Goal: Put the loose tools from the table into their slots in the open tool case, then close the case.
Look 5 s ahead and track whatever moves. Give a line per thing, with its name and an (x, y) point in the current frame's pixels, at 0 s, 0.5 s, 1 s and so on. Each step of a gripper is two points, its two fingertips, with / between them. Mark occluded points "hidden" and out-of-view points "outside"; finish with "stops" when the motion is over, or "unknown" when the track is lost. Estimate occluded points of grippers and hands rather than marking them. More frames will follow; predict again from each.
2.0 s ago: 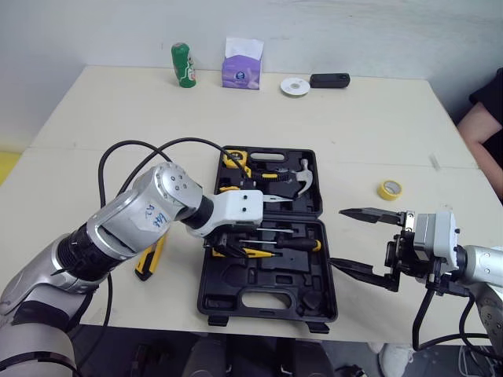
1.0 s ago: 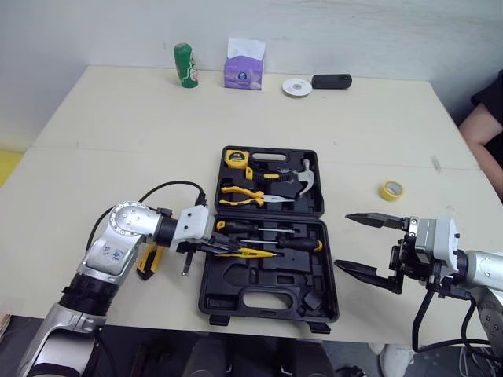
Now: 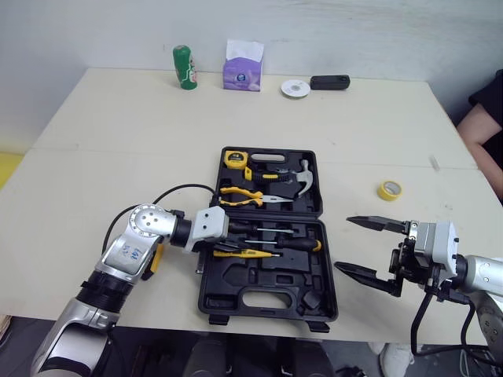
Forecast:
yellow voltage tester pen: (246, 254) (246, 254) (243, 253) (240, 254) (234, 255) (236, 255) (238, 255) (240, 254) stops
yellow utility knife: (155, 247) (155, 247) (150, 248) (147, 250) (141, 254) (143, 253) (145, 252) (149, 250) (151, 248) (163, 230) (199, 218)
yellow tape roll: (390, 190) (390, 190) (384, 188) (380, 186) (373, 184) (375, 184) (379, 186) (383, 188) (386, 189) stops
black plastic tool case: (269, 236) (269, 236) (265, 236) (262, 236) (256, 237) (258, 237) (260, 237) (263, 237) stops
left gripper: (246, 244)/(243, 250) (249, 247)/(246, 253) (152, 179)/(169, 210) (2, 219)/(43, 227) (0, 220)/(38, 225) (68, 215)/(101, 229) (105, 230)/(138, 243) (134, 251)/(167, 260) (142, 249)/(162, 255) (155, 231)/(169, 239) (191, 217)/(200, 234)
right gripper: (345, 218)/(333, 264) (349, 219)/(336, 262) (465, 207)/(435, 242) outside (501, 232)/(494, 259) (413, 199)/(394, 237) (353, 199)/(340, 247) (301, 208)/(297, 265) (302, 212)/(298, 268) (310, 211)/(305, 266) (323, 220)/(318, 271)

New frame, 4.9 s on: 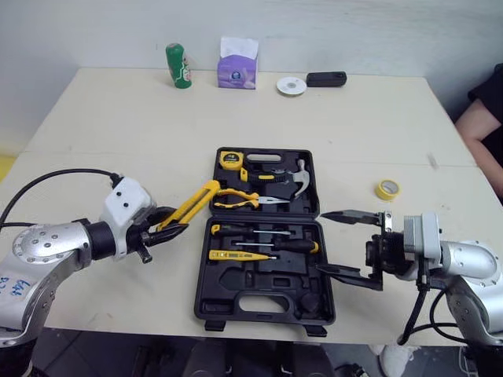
yellow utility knife: (186, 208) (251, 258) (265, 271) (265, 275) (260, 276) (256, 276) (258, 280) stops
left gripper: (178, 210)/(189, 225) (244, 247)/(244, 270) (256, 260)/(256, 283) (257, 264)/(257, 286) (251, 266)/(251, 287) (247, 267)/(248, 287) (255, 258)/(253, 300) (280, 240)/(273, 281) (265, 268)/(263, 273) (264, 272)/(263, 276) (266, 273)/(264, 278)
right gripper: (320, 215)/(315, 266) (336, 238)/(330, 287) (345, 245)/(335, 294) (348, 245)/(336, 295) (348, 244)/(336, 294) (349, 242)/(336, 292) (350, 240)/(337, 289) (352, 240)/(340, 287) (354, 240)/(340, 286) (353, 238)/(339, 284) (354, 236)/(339, 280)

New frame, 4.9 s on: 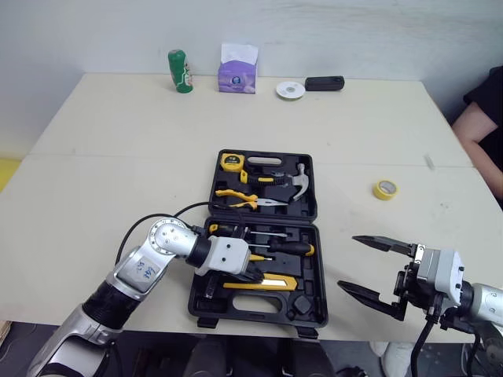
left gripper: (264, 275)/(263, 280) (272, 266)/(270, 272) (139, 168)/(167, 189) (33, 230)/(75, 230) (101, 203)/(135, 216) (169, 176)/(195, 202) (220, 162)/(239, 198) (240, 168)/(257, 209) (245, 175)/(260, 215) (251, 185)/(263, 225) (252, 185)/(265, 226)
right gripper: (351, 237)/(338, 282) (365, 233)/(345, 273) (501, 234)/(454, 247) outside outside outside (385, 173)/(372, 200) (385, 178)/(373, 205) (383, 183)/(370, 210) (386, 185)/(371, 212) (387, 188)/(372, 217)

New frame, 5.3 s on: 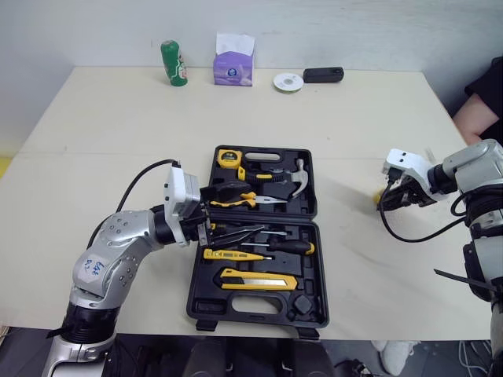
yellow tape roll: (385, 198) (390, 188) (343, 243) (307, 293) (304, 302) (306, 299) (306, 300) stops
left gripper: (252, 186)/(265, 227) (261, 203)/(269, 248) (260, 210)/(266, 264) (243, 247)/(240, 299) (241, 258)/(237, 315) (241, 258)/(237, 314) (242, 254)/(238, 310) (238, 252)/(236, 307) (233, 248)/(231, 301) (229, 245)/(227, 296) (229, 240)/(227, 290)
right gripper: (383, 200)/(376, 208) (389, 190)/(385, 200) (346, 246)/(344, 258) (312, 294)/(312, 311) (306, 303)/(309, 319) (307, 298)/(312, 319) (304, 296)/(320, 330) (300, 296)/(322, 333) (294, 298)/(303, 317) (289, 301)/(290, 306) (293, 302)/(295, 307)

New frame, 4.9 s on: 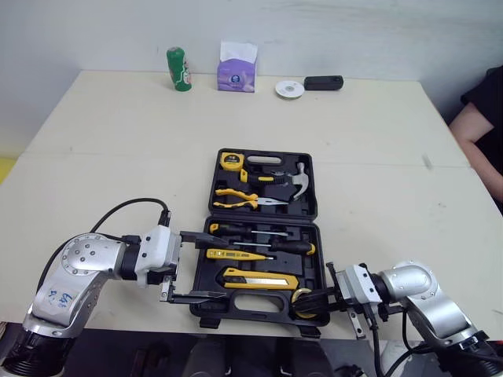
yellow voltage tester pen: (239, 254) (239, 254) (239, 254) (235, 256) (244, 253) (253, 250) (247, 250) stops
yellow utility knife: (256, 279) (256, 279) (256, 279) (254, 280) (263, 277) (272, 274) (266, 273) stops
yellow tape roll: (306, 303) (306, 303) (306, 303) (303, 303) (311, 301) (320, 298) (314, 296) stops
black plastic tool case: (261, 240) (261, 240) (261, 240) (257, 239) (266, 237) (276, 235) (269, 233) stops
left gripper: (229, 243)/(227, 295) (227, 224)/(225, 274) (189, 204)/(191, 208) (200, 214)/(201, 218) (213, 212)/(213, 216) (225, 209)/(225, 214) (173, 193)/(192, 212) (223, 188)/(222, 192) (225, 183)/(225, 188) (228, 183)/(228, 188) (231, 186)/(230, 190)
right gripper: (292, 304)/(294, 309) (298, 294)/(299, 299) (343, 235)/(343, 239) (312, 225)/(312, 229) (319, 222)/(319, 227) (325, 220)/(325, 225) (362, 210)/(345, 233) (335, 197)/(335, 200) (319, 194)/(320, 199) (317, 194)/(318, 198) (314, 195)/(315, 200)

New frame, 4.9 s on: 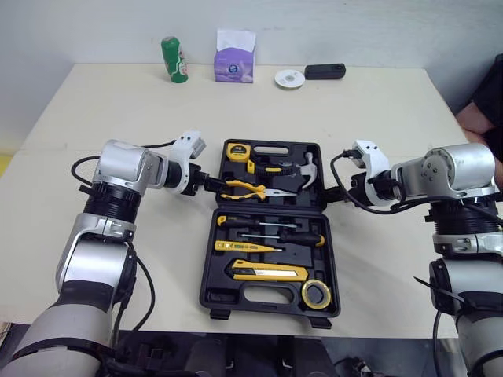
yellow voltage tester pen: (248, 247) (248, 247) (248, 247) (250, 241) (253, 227) (257, 212) hidden hidden hidden hidden hidden
yellow utility knife: (266, 271) (266, 271) (266, 271) (268, 264) (271, 248) (274, 232) hidden hidden hidden hidden hidden
yellow tape roll: (316, 295) (316, 294) (315, 293) (316, 285) (317, 267) (318, 250) hidden hidden hidden hidden hidden
black plastic tool case: (270, 231) (270, 230) (270, 230) (272, 225) (279, 216) (286, 206) (280, 229) (282, 229) (285, 229) (286, 229) (293, 229)
left gripper: (230, 185)/(229, 190) (231, 187)/(231, 191) (233, 188)/(232, 192) (233, 184)/(233, 189) (231, 174)/(232, 179) (229, 164)/(232, 168) (186, 190)/(203, 212) (190, 178)/(204, 195) (216, 165)/(219, 171) (237, 173)/(238, 176) (236, 193)/(236, 198)
right gripper: (314, 196)/(315, 200) (312, 194)/(313, 198) (310, 192)/(311, 197) (314, 188)/(314, 192) (327, 181)/(324, 185) (340, 174)/(334, 177) (383, 207)/(360, 235) (387, 225)/(363, 253) (350, 277)/(345, 286) (329, 282)/(328, 286) (336, 266)/(334, 270)

